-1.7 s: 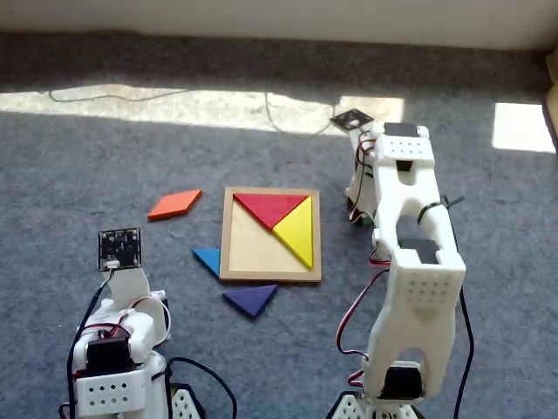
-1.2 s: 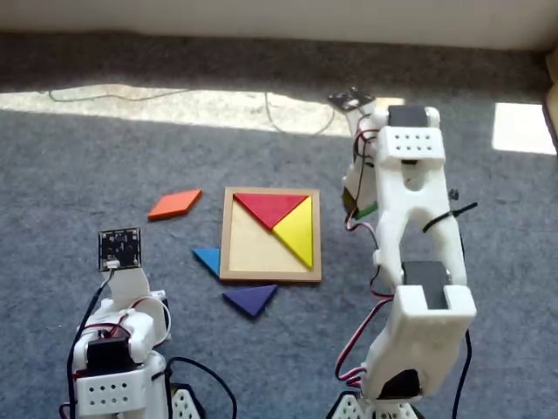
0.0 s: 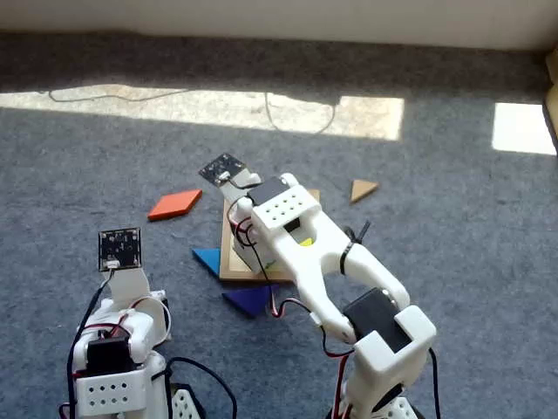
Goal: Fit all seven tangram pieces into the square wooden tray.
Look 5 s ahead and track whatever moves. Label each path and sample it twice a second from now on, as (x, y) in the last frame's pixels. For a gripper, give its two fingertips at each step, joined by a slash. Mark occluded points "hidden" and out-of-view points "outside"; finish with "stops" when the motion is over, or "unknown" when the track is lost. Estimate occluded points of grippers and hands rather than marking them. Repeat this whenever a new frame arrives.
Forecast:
small tan triangle piece: (363, 189) (363, 189) (363, 189) hidden hidden (363, 189) (363, 189) (363, 191) (370, 205) (366, 212) (362, 218)
right gripper: (261, 261)/(282, 244) (260, 262)/(284, 244) (276, 251)/(304, 234) (330, 201)/(363, 203) (337, 182)/(367, 198) (342, 177)/(370, 200) (344, 178)/(371, 201) (358, 179)/(381, 203) (357, 193)/(384, 211) (358, 199)/(384, 215) (359, 204)/(385, 218)

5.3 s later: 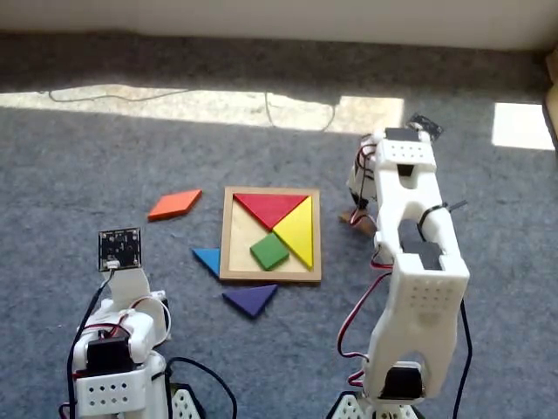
small tan triangle piece: (359, 222) (357, 222) (355, 223) (354, 224) (355, 226) (356, 227) (330, 244) (302, 261) (295, 263) stops
right gripper: (359, 208)/(385, 220) (353, 214)/(379, 218) (347, 220)/(373, 216) (342, 225)/(368, 214) (343, 227)/(366, 216) (344, 229)/(365, 219) (319, 247)/(338, 236) (293, 266)/(310, 254) (289, 270)/(307, 256) stops

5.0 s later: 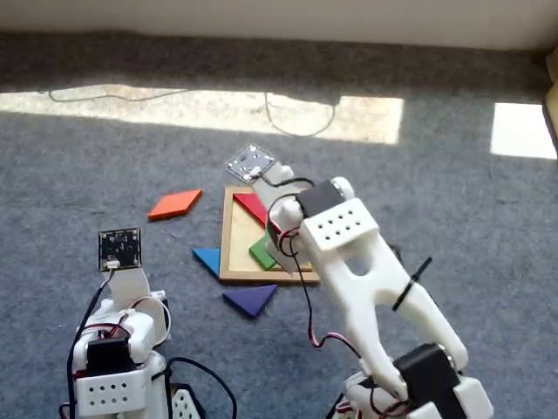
left gripper: (139, 306)/(152, 306) (139, 306)/(152, 306) (139, 306)/(152, 306) (139, 306)/(152, 306) (142, 306)/(155, 306) (138, 279)/(157, 301) (131, 246)/(161, 296) (149, 259)/(189, 302) (217, 280)/(242, 321) (239, 287)/(257, 321) (243, 286)/(256, 309)
right gripper: (286, 271)/(307, 255) (333, 293)/(358, 280) (370, 306)/(394, 299) (377, 292)/(399, 300) (378, 289)/(396, 300) (379, 294)/(393, 302) stops

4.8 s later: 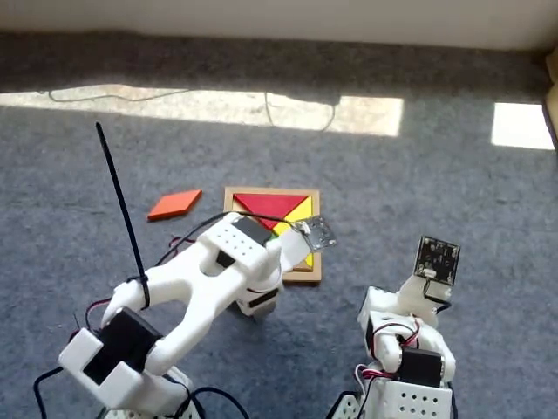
purple triangle piece: hidden hidden hidden hidden (228, 243) (243, 245) (242, 244) stops
left gripper: (244, 290)/(258, 318) (242, 279)/(252, 296) (222, 259)/(233, 274) (208, 247)/(225, 254) (216, 247)/(236, 243) (228, 253)/(253, 242) (223, 257)/(257, 239) (213, 258)/(242, 244) (199, 249)/(226, 236) (195, 239)/(222, 226) (192, 230)/(219, 218)

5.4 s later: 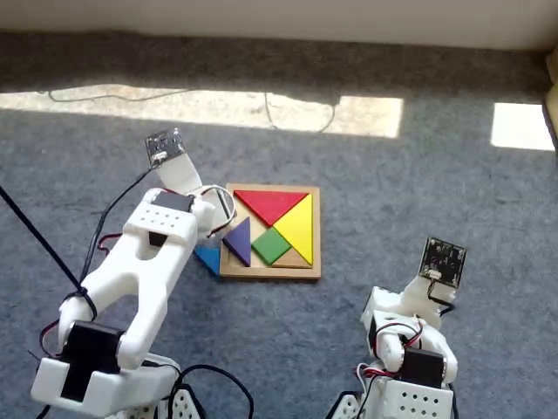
purple triangle piece: (239, 241) (243, 252) (246, 263) stops
small blue triangle piece: (208, 260) (208, 261) (208, 262) (208, 263) (208, 263) (208, 263) (208, 263) (203, 255) (190, 239) stops
left gripper: (200, 239)/(227, 227) (204, 248)/(233, 239) (209, 257)/(239, 251) (191, 240)/(220, 244) (157, 204)/(185, 225) (151, 201)/(177, 230) (174, 234)/(200, 257) (186, 247)/(208, 261) (170, 236)/(195, 238) (163, 236)/(197, 230) (169, 243)/(200, 234)

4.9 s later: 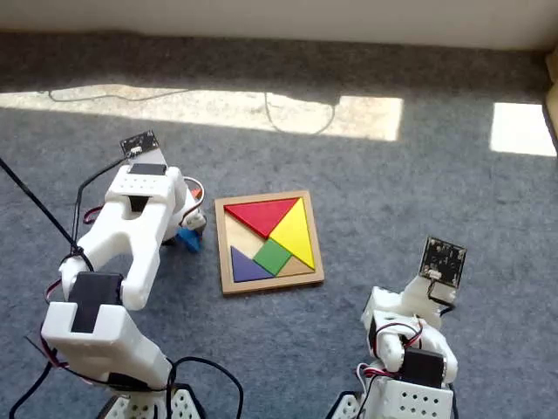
small blue triangle piece: (188, 237) (191, 236) (194, 235) (228, 245) (247, 246) (244, 240) (244, 238) (250, 243) (253, 244) stops
left gripper: (167, 244)/(200, 234) (176, 240)/(201, 233) (184, 236)/(203, 231) (219, 241)/(237, 247) (240, 238)/(259, 247) (229, 225)/(252, 234) (219, 223)/(242, 234) (233, 239)/(255, 249) (223, 234)/(246, 245) (195, 212)/(217, 227) (166, 190)/(189, 208)

